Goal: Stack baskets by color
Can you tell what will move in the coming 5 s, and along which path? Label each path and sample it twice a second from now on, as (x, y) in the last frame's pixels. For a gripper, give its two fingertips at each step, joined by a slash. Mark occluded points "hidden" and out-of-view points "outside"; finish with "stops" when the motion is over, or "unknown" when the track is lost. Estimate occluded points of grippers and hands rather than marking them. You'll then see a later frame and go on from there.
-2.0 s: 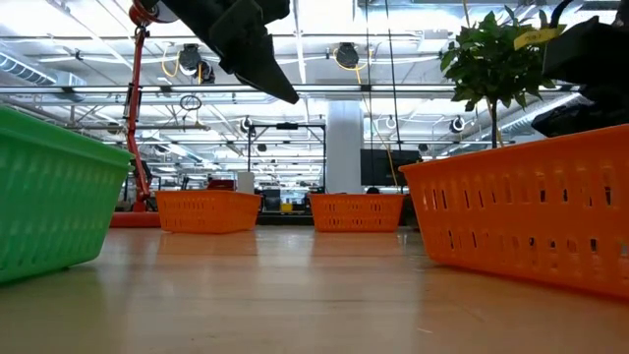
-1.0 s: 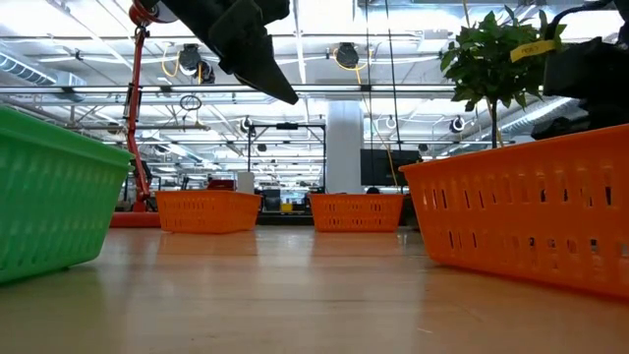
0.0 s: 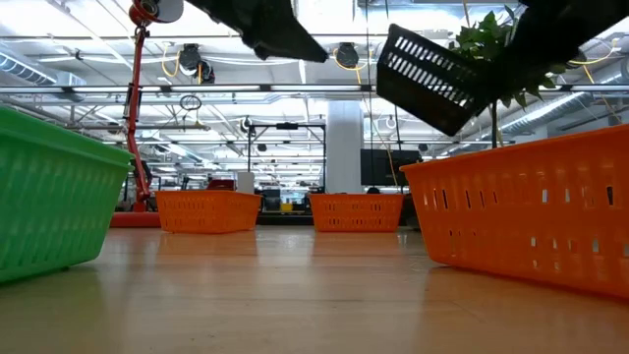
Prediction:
black plastic basket: (436, 81) (430, 72) (425, 64) (427, 59) (421, 43) (418, 46) (413, 54) (411, 54) (411, 57) (411, 54) (414, 49)
robot's left gripper: (326, 58)/(327, 57) (336, 35)/(337, 34) (338, 27)/(339, 26) (334, 23)/(335, 23) outside outside (367, 17)/(381, 16) (376, 24)/(377, 24) (371, 30)/(380, 27) (378, 34)/(379, 34) (380, 25)/(380, 25)
robot's right gripper: (470, 88)/(470, 88) (451, 60)/(451, 60) (441, 56)/(441, 57) (437, 62)/(437, 62) (427, 66)/(427, 66) (430, 72)/(430, 72) (430, 73)/(430, 72) (429, 73)/(431, 71) (430, 71)/(430, 70) (428, 70)/(430, 69) (408, 43)/(427, 33)

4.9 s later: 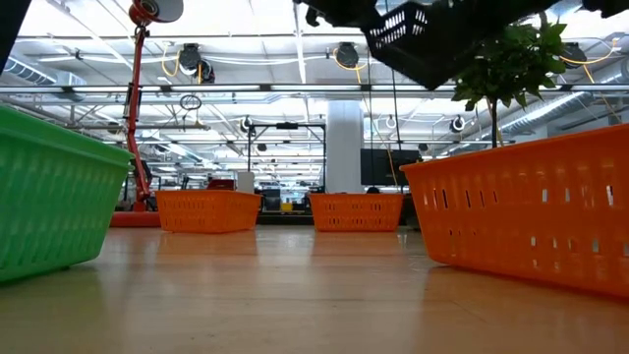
black plastic basket: (416, 43) (405, 70) (371, 68) (352, 89) (355, 86) (355, 87) (369, 88) (411, 92) (445, 86) (450, 120) (450, 142)
robot's left gripper: (381, 23)/(381, 23) (367, 46)/(368, 46) (339, 44)/(340, 44) (325, 64)/(325, 64) (326, 64)/(327, 64) (327, 63)/(328, 63) (329, 56)/(336, 48) (294, 28)/(303, 20) (299, 57)/(304, 52) (307, 59)/(311, 52) (308, 59)/(312, 51)
robot's right gripper: (412, 52)/(429, 43) (431, 19)/outside outside (378, 47)/(377, 51) (365, 80)/(362, 73) (364, 93)/(364, 92) (368, 92)/(368, 91) (419, 83)/(419, 83) (462, 61)/(461, 61) (464, 102)/(464, 102) (457, 136)/(457, 136)

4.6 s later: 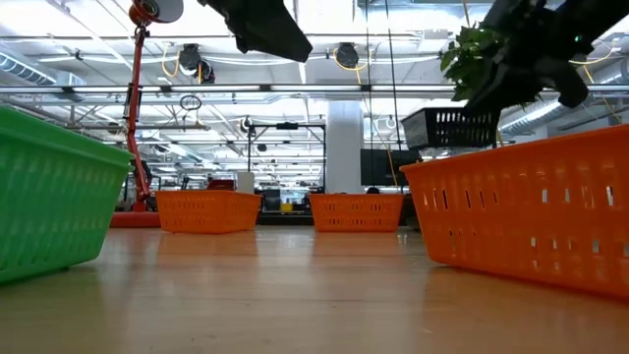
black plastic basket: (450, 129) (449, 145) (449, 161) (449, 175) (451, 182) (452, 203) (452, 208) stops
robot's left gripper: (308, 59)/(312, 51) (308, 59)/(312, 51) (307, 58)/(311, 51) (307, 58)/(311, 51) (307, 58)/(311, 50) (307, 58)/(311, 50) (307, 58)/(312, 50) (307, 58)/(312, 50) (313, 43)/(316, 33) outside (456, 18)/(452, 6)
robot's right gripper: (463, 115)/(463, 114) (458, 138)/(457, 138) (464, 156)/(463, 156) (464, 156)/(463, 156) (463, 164)/(462, 163) (464, 168)/(459, 164) (464, 169)/(457, 163) (459, 156)/(452, 149) (442, 93)/(439, 94) (466, 64)/(455, 74) (477, 76)/(465, 83)

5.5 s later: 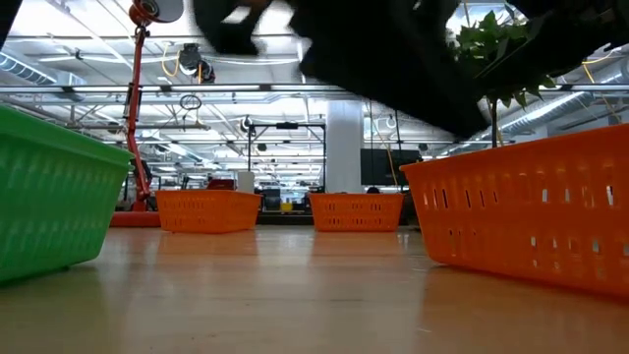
orange plastic basket: (533, 211) (540, 210) (476, 170) (413, 130) (350, 89) (356, 114) (361, 139) (360, 167) (359, 185) (356, 195) (355, 206)
robot's left gripper: (486, 112)/(472, 120) (478, 176)/(469, 185) (442, 148)/(441, 149) (348, 75)/(347, 76) (325, 82)/(325, 82) (331, 87)/(331, 87) (342, 134)/(342, 135) (340, 159)/(340, 160) (341, 171)/(341, 172) (336, 174)/(336, 175) (334, 171)/(335, 177)
robot's right gripper: (485, 81)/(472, 87) (484, 81)/(471, 87) (477, 83)/(467, 88) (460, 69)/(457, 71) (463, 59)/(463, 59) (467, 68)/(466, 68) stops

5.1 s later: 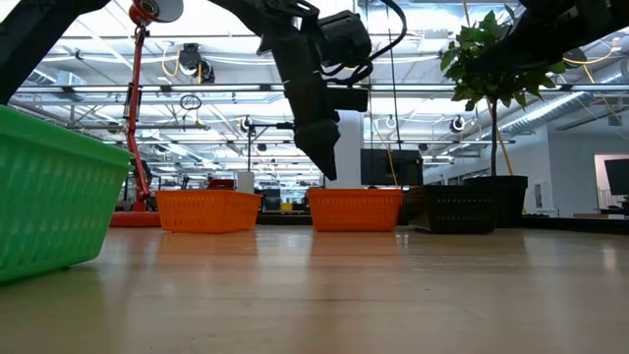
green plastic basket: hidden hidden hidden hidden hidden hidden hidden hidden (584, 155) (480, 106) (449, 90)
robot's left gripper: (334, 171)/(334, 178) (347, 146)/(348, 149) (337, 89)/(331, 91) (325, 87)/(319, 90) (326, 86)/(321, 89) (327, 88)/(323, 91) (331, 97)/(328, 100) (333, 97)/(330, 100) (353, 69)/(344, 73) (396, 34)/(389, 30) (399, 40)/(389, 36)
robot's right gripper: (467, 70)/(466, 71) (478, 87)/(477, 87) (511, 91)/(507, 96) outside outside outside outside outside outside (547, 79)/(546, 79) (518, 54)/(516, 54)

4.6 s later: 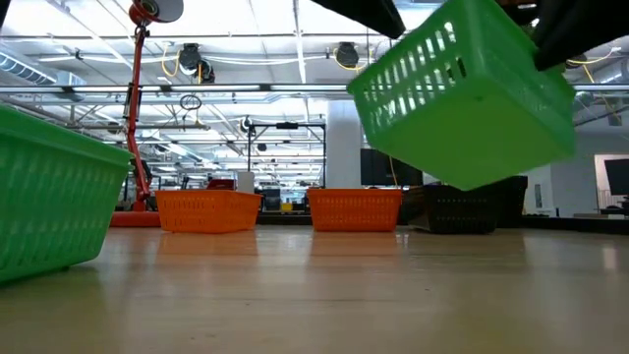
green plastic basket: (464, 95) (443, 88) (423, 80) (407, 76) (402, 79) (397, 82) (375, 112) (364, 124) (360, 114) (346, 108) (339, 108)
robot's left gripper: (401, 31)/(390, 25) (397, 38)/(391, 37) (351, 44)/(350, 44) (306, 35)/(301, 36) (291, 28)/(286, 29) (290, 31)/(285, 32) (292, 53)/(261, 60) (290, 4)/outside (376, 28)/(386, 13) (354, 94)/(361, 99) (336, 112)/(336, 113)
robot's right gripper: (531, 71)/(530, 71) (518, 54)/(516, 54) outside/(493, 6) (450, 9)/(433, 33) (408, 81)/(393, 92) (393, 115)/(389, 116) (394, 108)/(393, 109) (419, 92)/(419, 92) (415, 81)/(415, 82) (403, 81)/(403, 83) (398, 75)/(398, 76)

